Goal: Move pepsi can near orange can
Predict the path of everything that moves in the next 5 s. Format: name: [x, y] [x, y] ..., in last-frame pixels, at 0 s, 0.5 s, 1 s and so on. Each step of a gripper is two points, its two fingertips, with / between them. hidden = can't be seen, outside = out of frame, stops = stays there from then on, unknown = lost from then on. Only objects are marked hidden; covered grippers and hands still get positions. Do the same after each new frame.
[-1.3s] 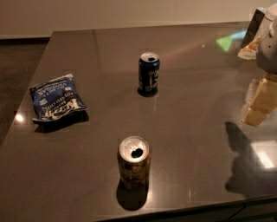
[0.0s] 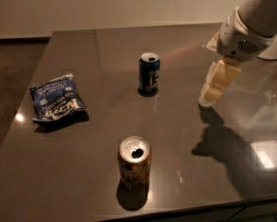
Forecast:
blue pepsi can: [149, 73] [149, 73] [149, 73] [149, 73] [149, 73] [149, 73] [151, 73] [155, 72] [161, 79] [170, 90] [173, 103]
robot gripper: [204, 104]/[207, 46] [181, 89]/[190, 42] [165, 82]/[176, 41] [154, 80]/[165, 44] [148, 83]/[159, 48] [145, 82]/[153, 53] [147, 79]/[153, 56] [152, 76]/[155, 57] [160, 82]/[161, 63] [171, 94]/[170, 71] [176, 109]/[171, 83]

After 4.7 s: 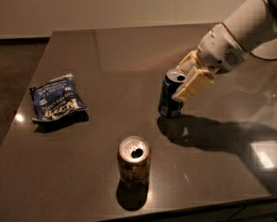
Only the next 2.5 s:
blue pepsi can: [173, 93] [173, 108] [174, 122] [170, 134] [167, 140] [165, 143]
robot gripper: [174, 98]/[173, 74] [176, 114]/[170, 87] [178, 131]/[168, 101] [175, 143]/[162, 111] [172, 150]/[158, 117] [171, 153]/[156, 120]

